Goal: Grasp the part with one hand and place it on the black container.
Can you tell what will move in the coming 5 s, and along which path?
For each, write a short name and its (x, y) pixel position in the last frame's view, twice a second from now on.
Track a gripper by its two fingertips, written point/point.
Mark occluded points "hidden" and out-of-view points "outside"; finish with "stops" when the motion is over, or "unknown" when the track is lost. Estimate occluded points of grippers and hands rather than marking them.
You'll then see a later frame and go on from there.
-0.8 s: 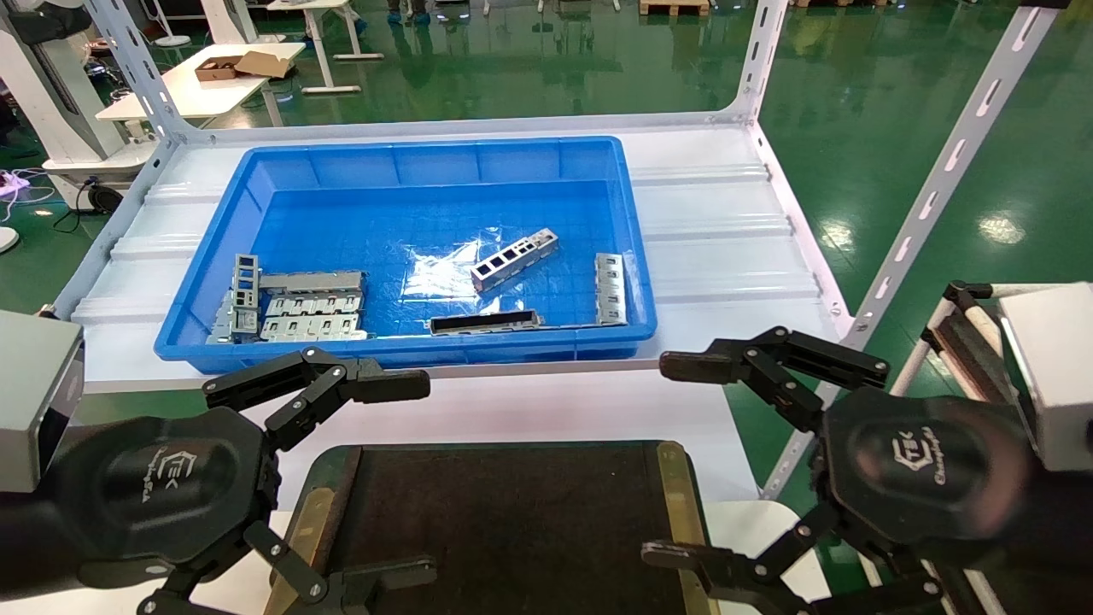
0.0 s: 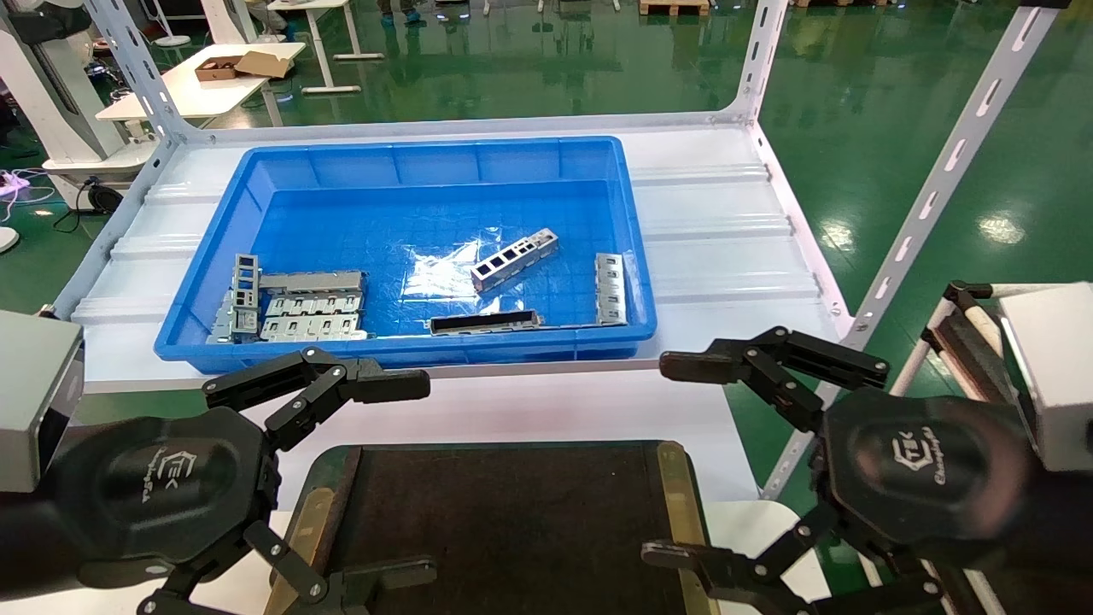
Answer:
silver perforated metal bracket: (514, 260) (514, 260) (514, 260) (514, 260) (514, 260) (514, 260) (514, 260) (519, 258) (538, 217) (577, 332) (618, 490)
robot's left gripper: (406, 559)/(406, 405) (411, 549)/(409, 400) (476, 427)/(450, 326) (536, 293)/(494, 235) (548, 268)/(504, 225) (527, 275)/(483, 238) (516, 278)/(481, 250) (509, 274)/(493, 262) (519, 240)/(510, 231) (540, 273)/(532, 260) (583, 482)/(578, 465)
robot's right gripper: (658, 550)/(659, 360) (658, 550)/(659, 360) (658, 550)/(659, 360) (658, 550)/(659, 360) (658, 550)/(659, 360) (657, 547)/(658, 361) (642, 524)/(645, 375) (625, 479)/(628, 407) (621, 450)/(622, 433) stops

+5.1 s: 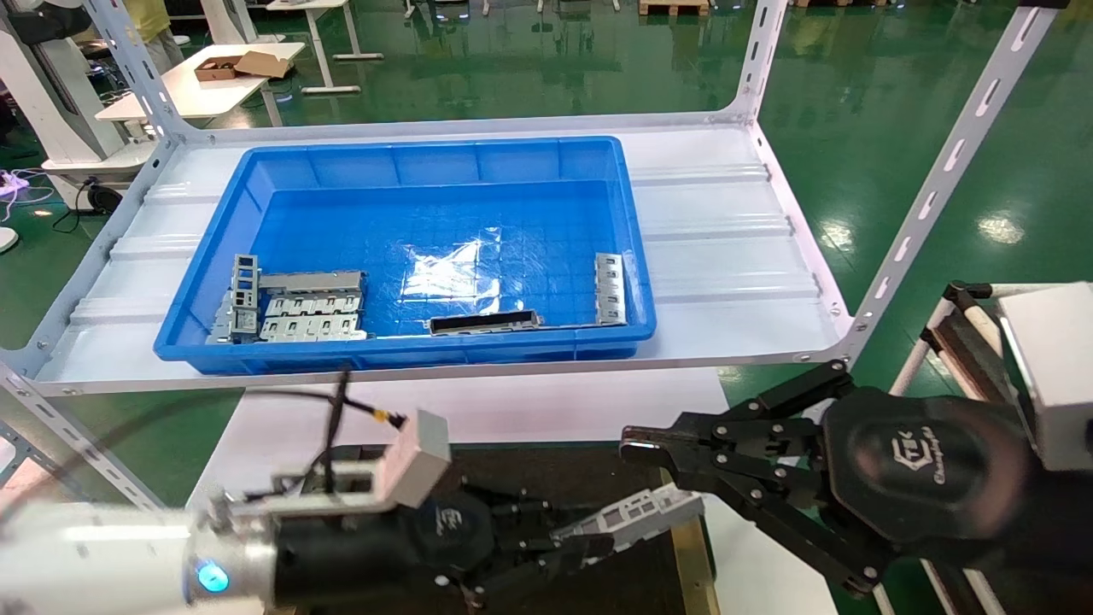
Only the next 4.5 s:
silver perforated metal bracket: (627, 521) (579, 494) (549, 476) (550, 484) (552, 496) (549, 502) (552, 505) stops
robot's left gripper: (587, 512)/(581, 495) (570, 524)/(560, 515) (545, 489)/(533, 487) (553, 499)/(542, 498) (552, 512)/(540, 513) (548, 515)/(534, 516) (538, 513)/(508, 512) (536, 502)/(487, 492) (524, 505)/(474, 475) (492, 500)/(449, 451)
robot's right gripper: (621, 446)/(622, 437) (621, 446)/(622, 437) (621, 446)/(622, 437) (621, 446)/(622, 437) (621, 446)/(622, 436) (622, 453)/(623, 430) (627, 486)/(630, 402) (646, 530)/(648, 371) (657, 548)/(658, 361) (658, 550)/(659, 360)

